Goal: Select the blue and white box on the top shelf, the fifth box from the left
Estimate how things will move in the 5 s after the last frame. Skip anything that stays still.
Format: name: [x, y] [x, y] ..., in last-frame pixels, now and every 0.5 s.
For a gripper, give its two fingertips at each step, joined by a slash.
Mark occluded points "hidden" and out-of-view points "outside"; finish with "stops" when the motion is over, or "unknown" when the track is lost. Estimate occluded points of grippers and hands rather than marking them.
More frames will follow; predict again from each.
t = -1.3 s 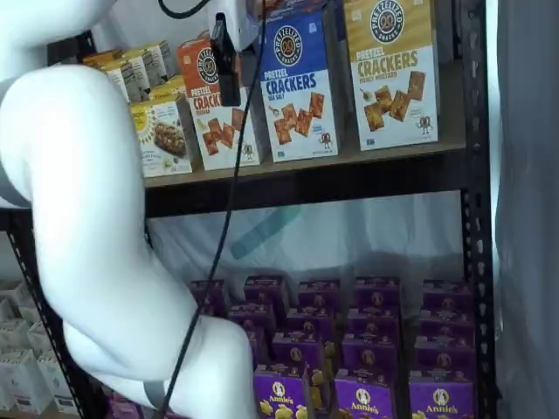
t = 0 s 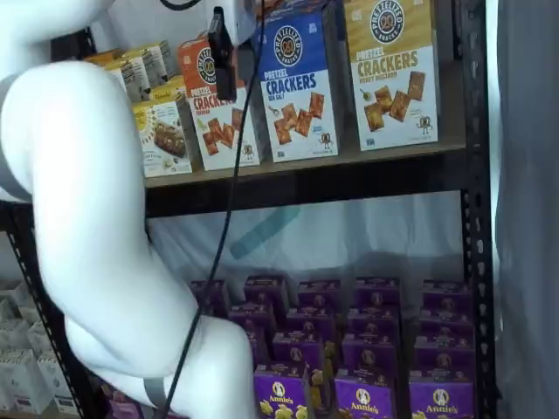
black robot gripper: [227, 99]/[245, 79] [225, 79]/[244, 60] [224, 60]/[243, 42] [228, 45]/[248, 28] [243, 39]/[261, 18] [254, 35]/[271, 12] [261, 36]/[277, 13] [267, 39]/[281, 14] [268, 39]/[282, 15] [270, 36]/[284, 14] [273, 38]/[286, 15]

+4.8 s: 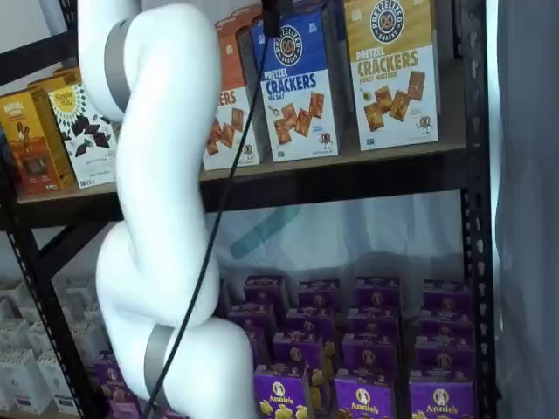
blue and white pretzel crackers box: [298, 85] [298, 85] [298, 85] [298, 85] [298, 85] [297, 85] [297, 86] [295, 86] [293, 88] [289, 91] [281, 106]
black robot gripper: [272, 37]/[285, 14] [275, 42]/[287, 16] [277, 47]/[289, 19] [278, 49]/[289, 21] [278, 48]/[288, 23] [278, 46]/[285, 30] [278, 46]/[284, 33] [276, 46]/[283, 33] [273, 46]/[280, 34] [266, 47]/[275, 35] [258, 60]/[267, 47]

